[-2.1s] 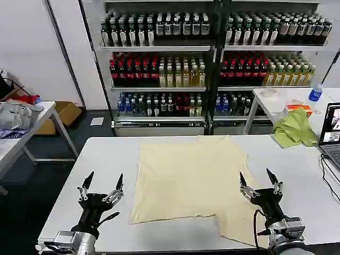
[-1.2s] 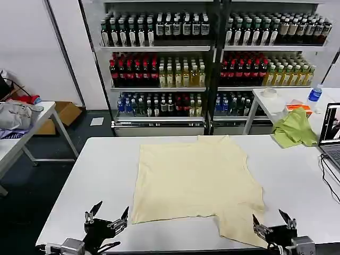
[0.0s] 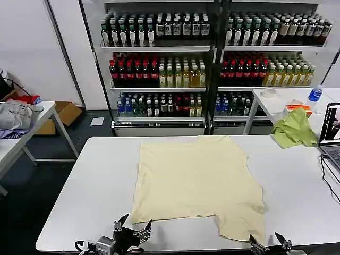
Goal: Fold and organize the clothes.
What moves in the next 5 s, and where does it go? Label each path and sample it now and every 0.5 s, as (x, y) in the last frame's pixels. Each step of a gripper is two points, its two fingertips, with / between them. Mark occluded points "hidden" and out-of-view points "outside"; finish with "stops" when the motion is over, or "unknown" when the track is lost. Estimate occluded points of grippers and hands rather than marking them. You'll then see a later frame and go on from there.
pale yellow T-shirt: (199, 185) (199, 185) (199, 184) (198, 185) (195, 184) (193, 178) (192, 171) stops
robot's left gripper: (131, 216)/(150, 221) (140, 220)/(140, 220) (140, 222)/(140, 223) (139, 220)/(139, 220) (133, 211)/(133, 211) (132, 202)/(132, 202) (134, 191)/(134, 191) (137, 182)/(137, 182) (128, 178)/(145, 183) (129, 191)/(147, 195) (139, 196)/(140, 196)
robot's right gripper: (249, 237)/(270, 235) (257, 240)/(257, 240) (256, 240)/(256, 240) (253, 228)/(253, 228) (254, 206)/(254, 206) (255, 184)/(255, 184) (251, 166)/(251, 166) (241, 164)/(241, 164) (229, 169)/(247, 166) (241, 180)/(259, 178) (243, 191)/(256, 190)

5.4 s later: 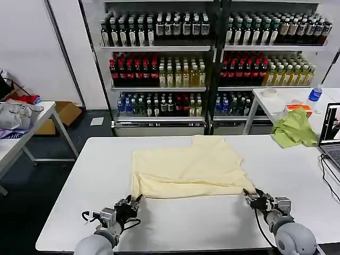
pale yellow T-shirt: (191, 171) (192, 172) (192, 182) (191, 195) stops
robot's left gripper: (138, 197)/(138, 197) (136, 200)/(137, 200) (134, 210)/(134, 210) (118, 223)/(137, 230) (110, 218)/(130, 225) (100, 197)/(120, 202) (103, 175)/(121, 177) (111, 166)/(127, 168) (120, 170)/(136, 172) (129, 173)/(129, 173) (130, 176)/(130, 176)
robot's right gripper: (249, 191)/(249, 191) (251, 194)/(251, 194) (251, 208)/(251, 208) (244, 230)/(264, 224) (245, 217)/(265, 211) (244, 187)/(264, 183) (228, 164)/(245, 160) (218, 150)/(233, 147) (215, 153)/(229, 151) (218, 153)/(218, 153) (217, 156)/(217, 156)

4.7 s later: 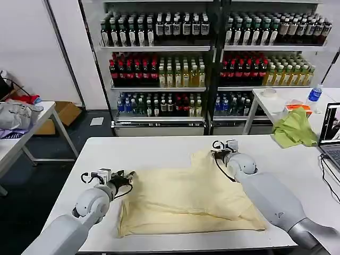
pale yellow T-shirt: (191, 197) (191, 196) (191, 193) (190, 190) (191, 194) (190, 200) (190, 203) stops
robot's left gripper: (129, 174)/(129, 174) (131, 176)/(131, 176) (129, 169)/(130, 169) (126, 166)/(127, 166) (127, 172)/(127, 172) (129, 189)/(129, 189) (129, 199)/(130, 199) (122, 194)/(139, 199) (116, 197)/(135, 198) (127, 206)/(129, 206) (129, 208)/(130, 207)
robot's right gripper: (218, 154)/(218, 154) (217, 155)/(217, 155) (217, 145)/(217, 145) (224, 141)/(224, 141) (234, 156)/(234, 156) (238, 179)/(238, 179) (237, 191)/(241, 190) (232, 190)/(249, 187) (235, 189)/(254, 185) (237, 190)/(256, 186) (238, 190)/(257, 186)

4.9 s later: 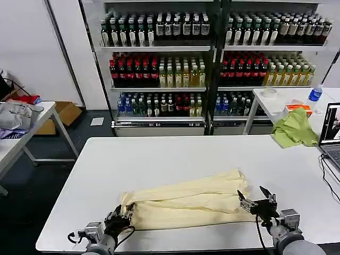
pale yellow T-shirt: (190, 204) (190, 204) (190, 204) (190, 204) (190, 204) (184, 204) (166, 202) (146, 198) (154, 197) (162, 197) (167, 198)
robot's left gripper: (129, 207)/(130, 207) (130, 208)/(131, 208) (123, 209)/(141, 207) (133, 204)/(137, 203) (133, 204)/(134, 204) (131, 202)/(132, 201) (108, 195)/(108, 195) (85, 176)/(85, 176) (118, 165)/(118, 165) (153, 166)/(153, 165) (170, 175)/(171, 175)

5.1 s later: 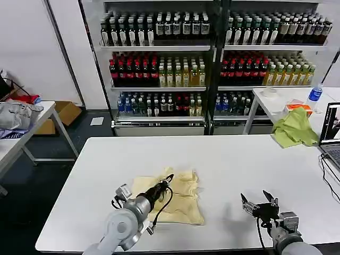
pale yellow T-shirt: (167, 198) (169, 198) (169, 198) (168, 198) (169, 198) (170, 198) (173, 197) (171, 197) (137, 192) (95, 180) (97, 178)
robot's left gripper: (173, 177)/(173, 176) (173, 179)/(185, 171) (164, 175)/(175, 168) (136, 182)/(150, 176) (136, 195)/(150, 190) (149, 191)/(152, 190) (150, 185)/(151, 185) (151, 183)/(151, 183) (123, 175)/(124, 175) (71, 151)/(72, 151) (112, 172)/(113, 172)
robot's right gripper: (241, 193)/(260, 190) (240, 194)/(260, 191) (239, 193)/(258, 190) (236, 194)/(254, 190) (237, 193)/(256, 190) (238, 193)/(257, 190) (239, 192)/(258, 189) (239, 192)/(258, 189) (236, 189)/(255, 186) (230, 184)/(248, 181) (228, 188)/(247, 184)

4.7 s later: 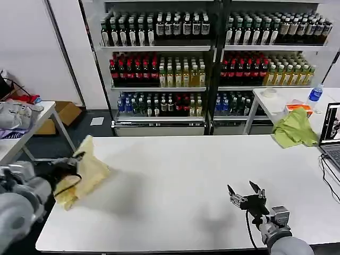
pale yellow T-shirt: (81, 173) (107, 181) (130, 186) (142, 184) (155, 182) (157, 181) (157, 181) (157, 181) (155, 181) (158, 181) (164, 181)
robot's left gripper: (82, 153)/(83, 153) (130, 174)/(131, 175) (166, 170)/(167, 170) (184, 166)/(201, 167) (175, 157)/(190, 156) (110, 154)/(128, 153) (80, 166)/(101, 164) (71, 171)/(93, 168) (68, 172)/(90, 169) (67, 172)/(89, 169) (70, 172)/(92, 169)
robot's right gripper: (227, 184)/(246, 181) (229, 190)/(248, 187) (231, 191)/(250, 189) (234, 190)/(253, 188) (233, 184)/(253, 181) (218, 175)/(236, 174) (193, 166)/(207, 170) (179, 164)/(190, 170) (176, 170)/(176, 170) (175, 170)/(175, 170) (182, 170)/(182, 170)

